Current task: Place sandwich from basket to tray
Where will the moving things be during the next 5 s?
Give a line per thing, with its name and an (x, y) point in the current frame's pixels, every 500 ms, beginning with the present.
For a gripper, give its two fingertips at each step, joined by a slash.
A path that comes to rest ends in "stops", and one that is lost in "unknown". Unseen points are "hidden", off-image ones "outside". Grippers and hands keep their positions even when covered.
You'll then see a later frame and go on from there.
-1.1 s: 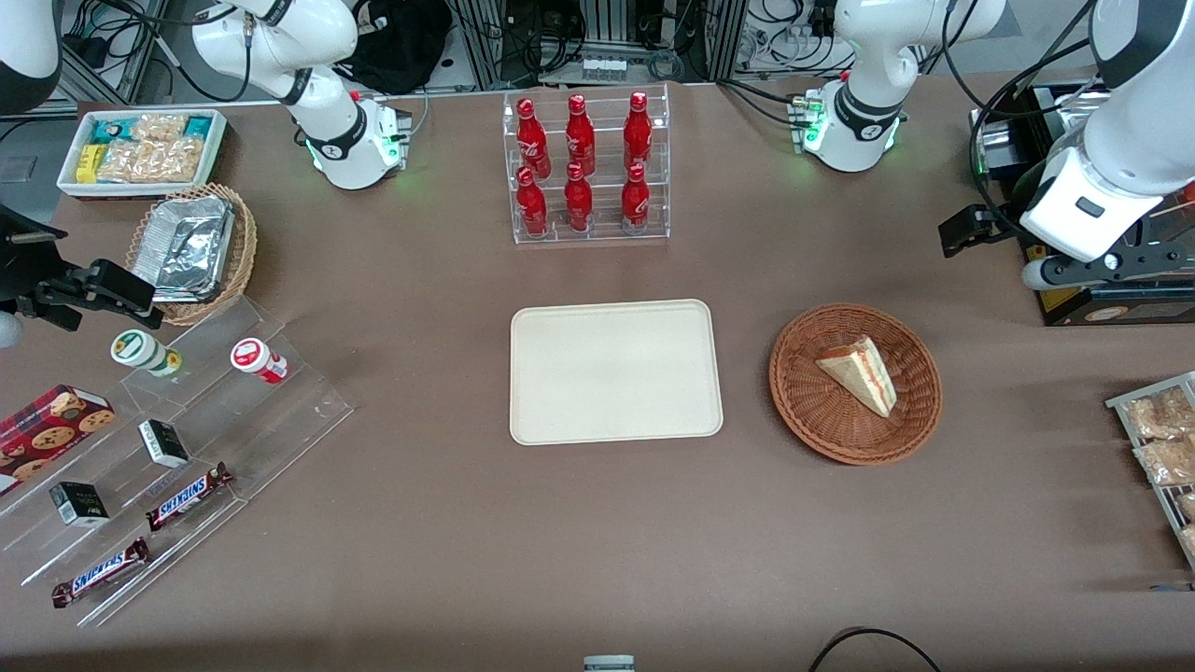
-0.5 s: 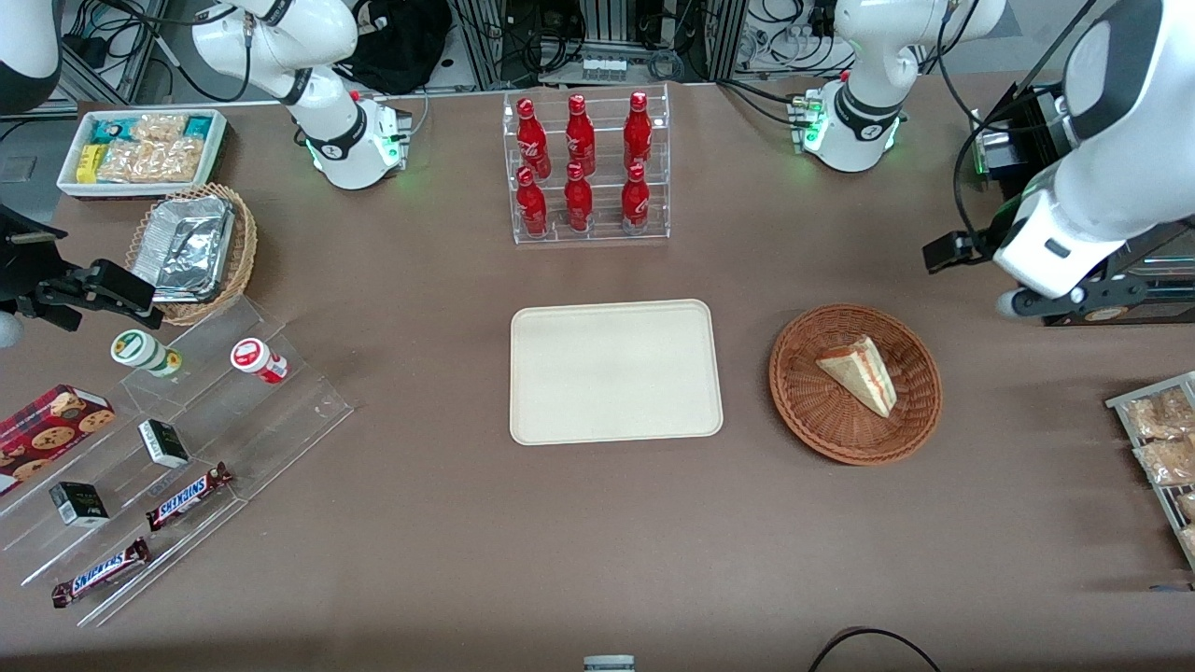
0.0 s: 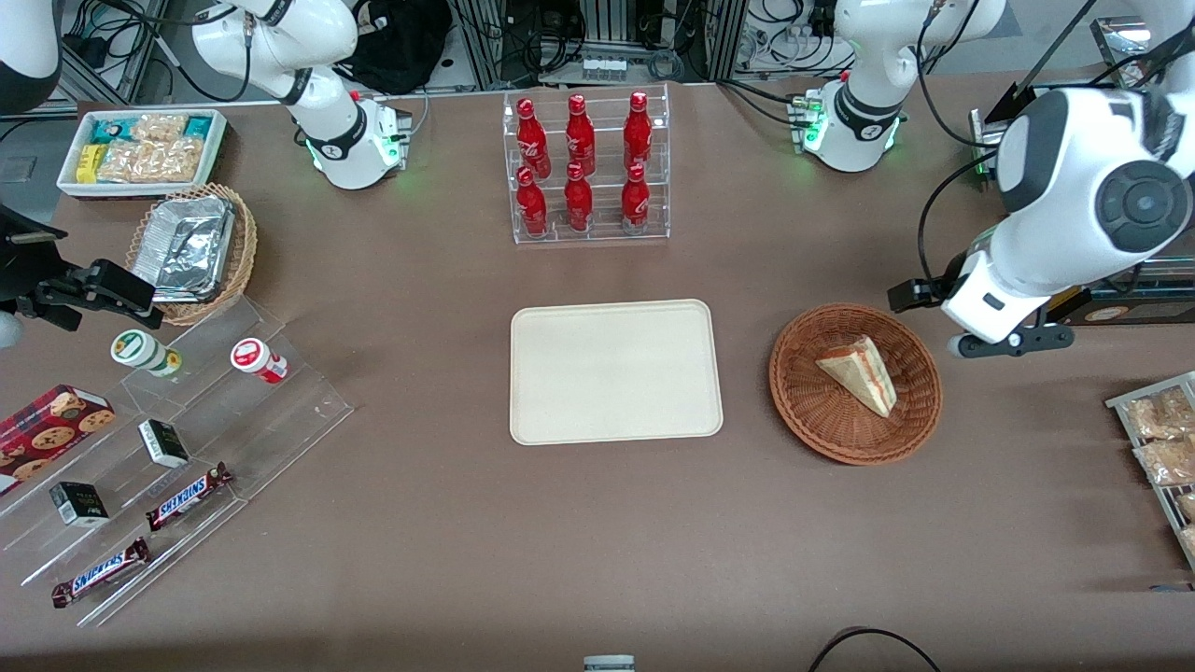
triangular sandwich: (861, 373) (861, 373) (861, 373) (861, 373) (861, 373) (861, 373) (861, 371) (834, 361) (764, 371) (678, 374) (630, 368)
gripper: (900, 306)/(962, 298) (875, 329)/(932, 322) (866, 339)/(919, 328) (853, 352)/(897, 326) (851, 366)/(882, 330) (844, 375)/(869, 338) (850, 364)/(859, 349) (846, 339)/(853, 332) (765, 351)/(772, 347) (670, 349)/(678, 347) (622, 348)/(629, 346)

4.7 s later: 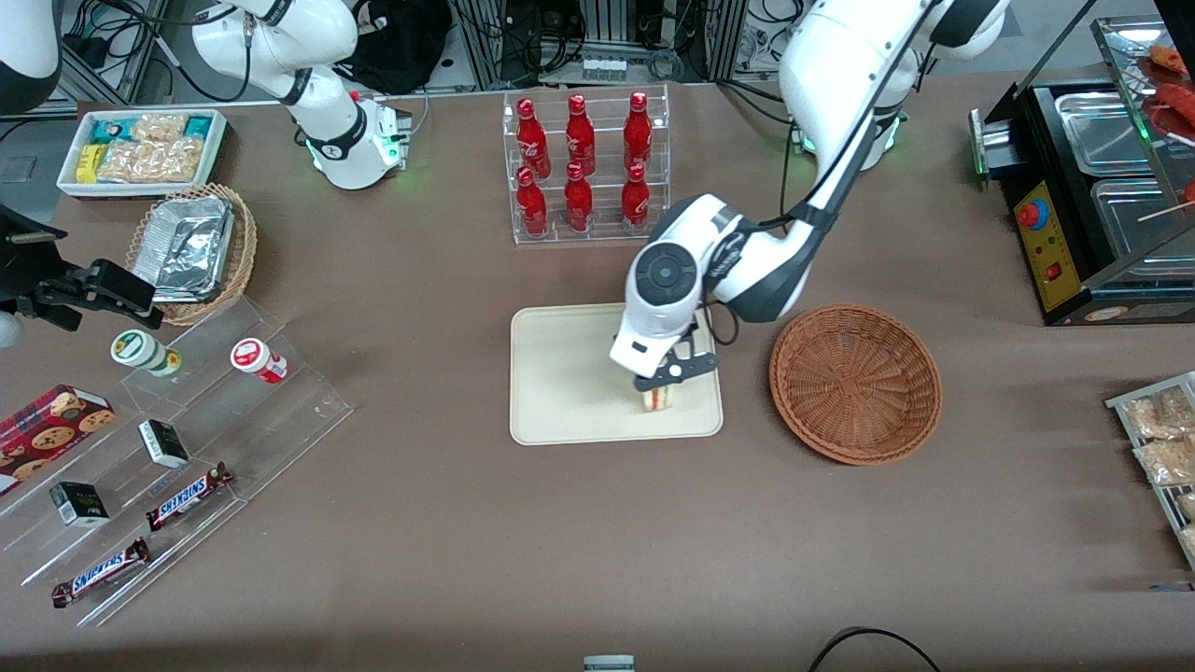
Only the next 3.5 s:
triangular sandwich: (654, 371) (620, 366) stops
gripper: (650, 347)/(658, 344) (614, 345)/(622, 343) (607, 354)/(632, 347) (607, 355)/(658, 340) (683, 367)/(737, 349) (767, 377)/(826, 363) (813, 357)/(875, 346) (873, 313)/(941, 310)

